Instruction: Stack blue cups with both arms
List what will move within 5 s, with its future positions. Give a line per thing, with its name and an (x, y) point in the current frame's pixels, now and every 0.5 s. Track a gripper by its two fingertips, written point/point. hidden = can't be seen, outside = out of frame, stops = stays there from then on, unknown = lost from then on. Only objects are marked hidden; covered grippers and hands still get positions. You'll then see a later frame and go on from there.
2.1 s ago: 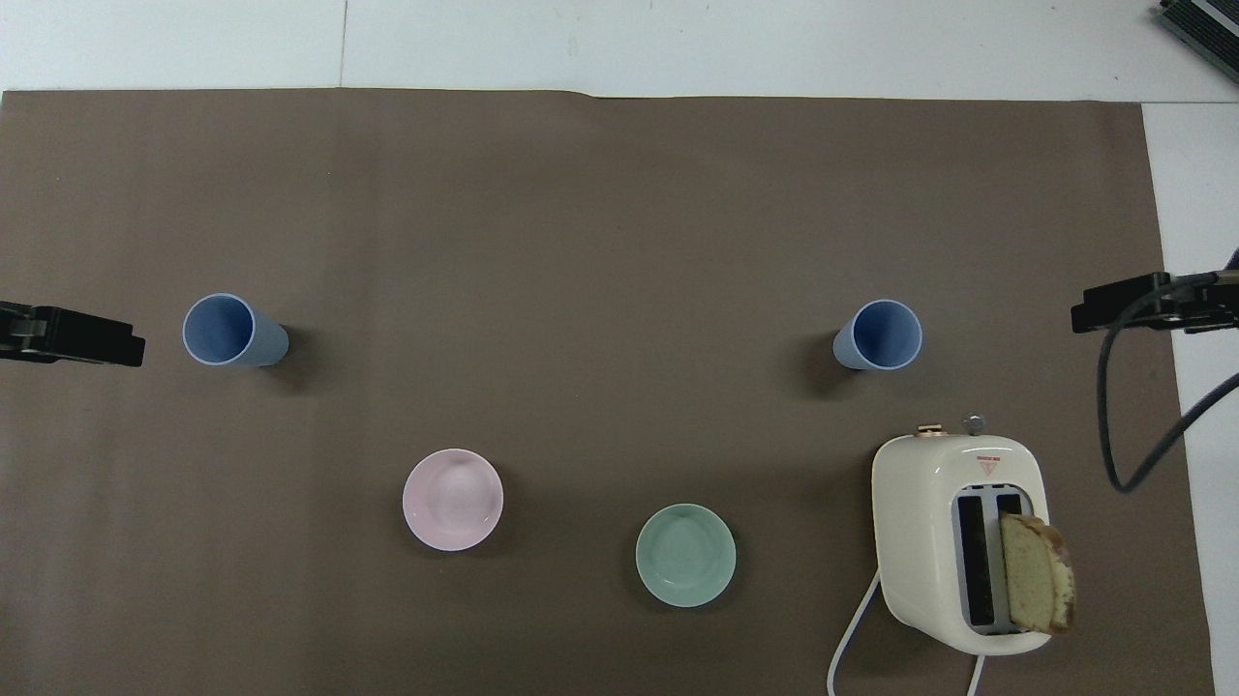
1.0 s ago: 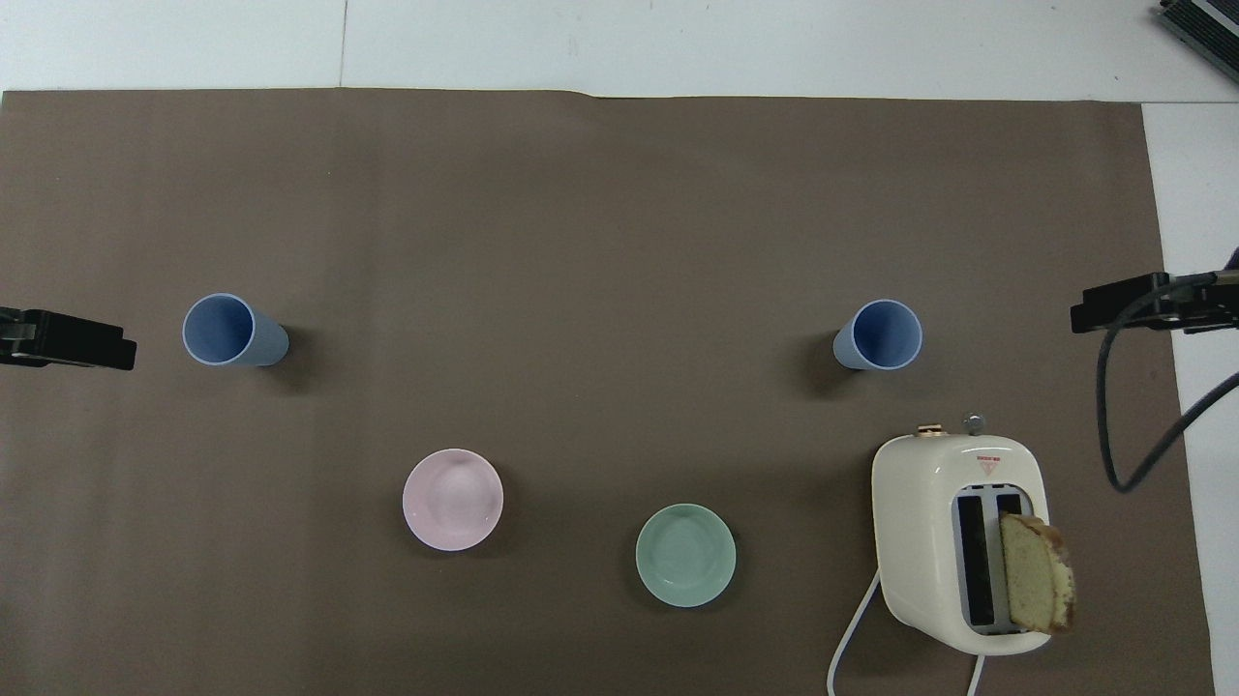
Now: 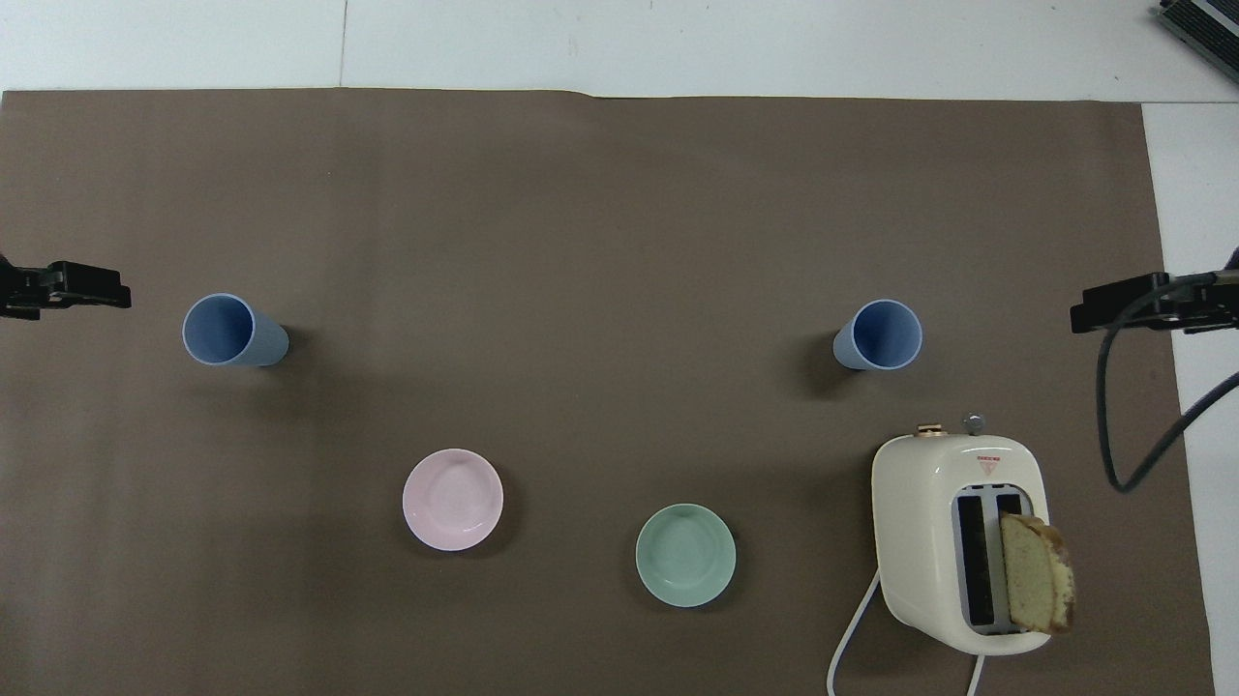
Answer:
blue cup: (234, 331) (234, 331) (234, 330) (221, 315) (264, 284) (414, 289) (549, 318) (579, 337) stops
robot's left gripper: (106, 299)/(16, 311) (184, 311)/(107, 322) (222, 330)/(158, 341) (190, 329)/(187, 330) (169, 281)/(165, 282) (377, 298)/(374, 299) (522, 335)/(519, 336) (545, 347)/(542, 348) (560, 344)/(535, 351) (490, 296)/(410, 315) (307, 298)/(216, 300)
robot's right gripper: (1185, 320)/(1079, 319) (1185, 320)/(1079, 319) (1185, 320)/(1079, 319) (1185, 320)/(1079, 319) (1185, 320)/(1079, 319) (1185, 320)/(1079, 319) (1185, 320)/(1079, 319) (1185, 320)/(1079, 319) (1185, 320)/(1079, 319) (1169, 307)/(1066, 309) (1061, 296)/(977, 304)

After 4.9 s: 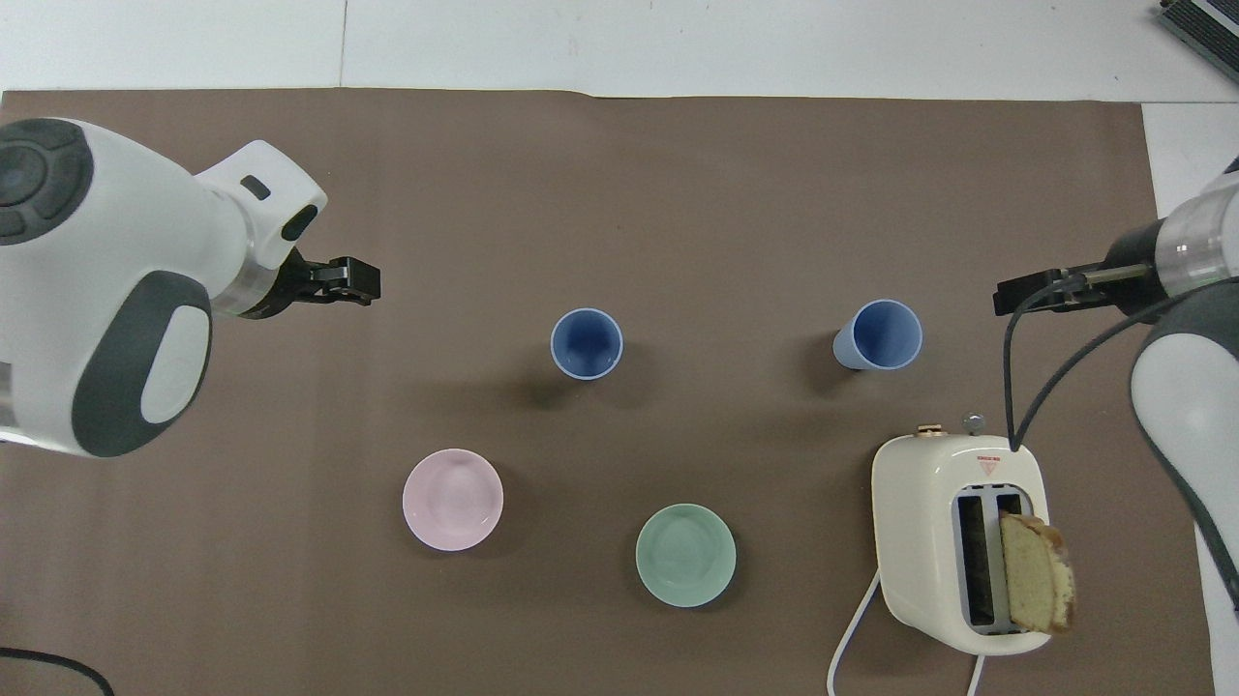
blue cup: (879, 336) (879, 336) (879, 336) (879, 336) (881, 332) (888, 300) (806, 266) (680, 289) (617, 295) (589, 301) (583, 312)
robot's left gripper: (352, 295)/(264, 302) (220, 309)/(122, 305) (151, 349)/(39, 336) (102, 345)/outside (103, 356)/outside (107, 347)/outside (105, 347)/outside (96, 347)/outside stops
robot's right gripper: (1086, 295)/(997, 304) (1005, 292)/(928, 297) (960, 309)/(888, 315) (942, 331)/(879, 336) (912, 330)/(904, 330) (937, 302)/(934, 302) (844, 271)/(840, 270) (715, 301)/(711, 301) (633, 309)/(629, 309) (630, 308)/(626, 307) (623, 319)/(619, 319)

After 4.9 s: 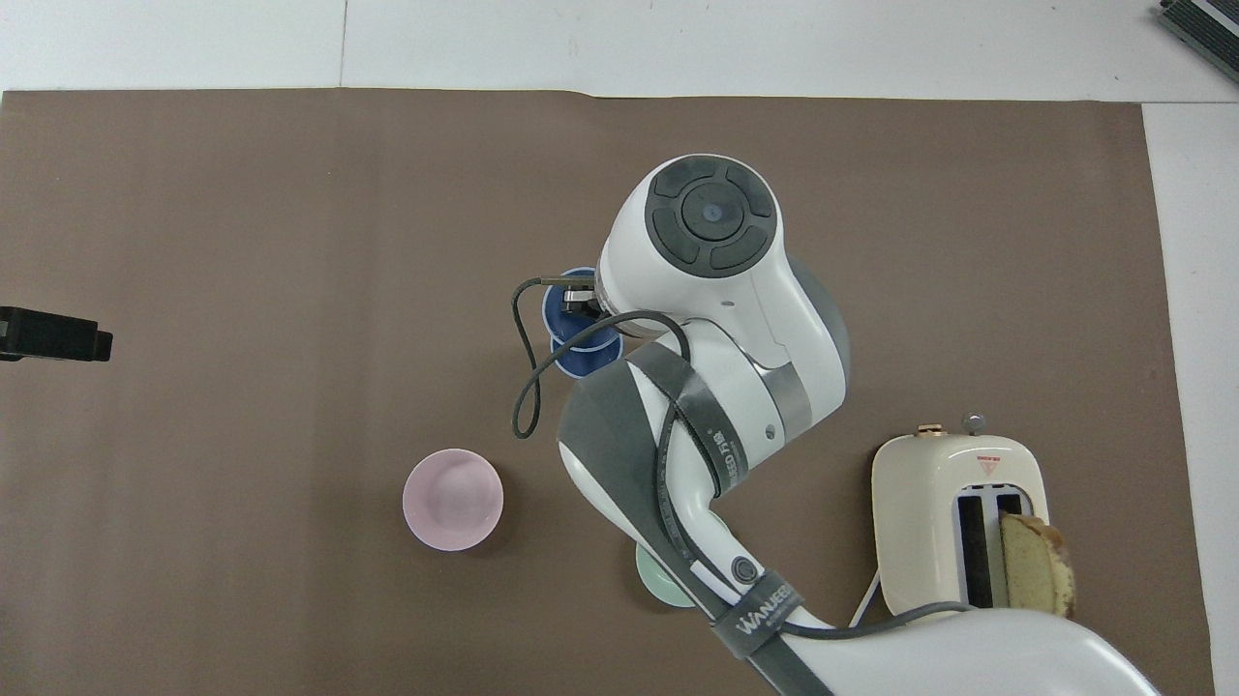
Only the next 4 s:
blue cup: (583, 311) (583, 321) (585, 331) stops
robot's right gripper: (623, 317)/(619, 317) (623, 330)/(620, 329) (624, 335)/(620, 334) (632, 340)/(609, 338) (654, 337)/(588, 332) (744, 289)/(663, 280) (876, 251)/(788, 248) (996, 252)/(896, 248) (1090, 267)/(986, 258)

